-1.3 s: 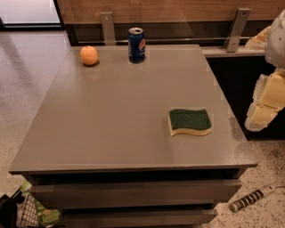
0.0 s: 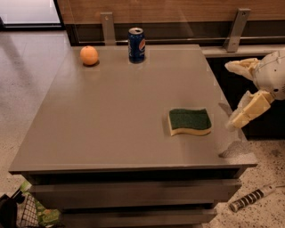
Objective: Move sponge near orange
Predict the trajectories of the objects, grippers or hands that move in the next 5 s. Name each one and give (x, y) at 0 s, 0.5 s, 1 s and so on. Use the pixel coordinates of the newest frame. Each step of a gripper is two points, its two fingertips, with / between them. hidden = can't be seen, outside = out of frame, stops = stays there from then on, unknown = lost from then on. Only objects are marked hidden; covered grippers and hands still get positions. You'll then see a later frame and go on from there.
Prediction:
green and yellow sponge: (190, 122) (190, 122) (190, 122) (189, 122) (187, 123) (186, 124) (182, 119) (172, 105) (154, 86) (137, 70) (123, 64)
robot gripper: (225, 65)/(229, 127) (211, 78)/(213, 137) (201, 90)/(203, 143) (195, 99)/(197, 145) (193, 105)/(195, 143) (191, 111)/(193, 141) (187, 108)/(190, 133) (178, 94)/(178, 117) (162, 75)/(158, 95) (147, 60)/(140, 78) (132, 55)/(124, 72)

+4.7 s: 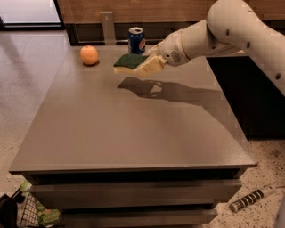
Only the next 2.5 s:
green and yellow sponge: (132, 65) (118, 63) (109, 67) (108, 68) (109, 69) (110, 69)
robot gripper: (142, 56)/(134, 73) (128, 55)/(119, 72) (118, 60)/(110, 76) (117, 60)/(109, 76) (118, 58)/(108, 75) (119, 56)/(107, 75)

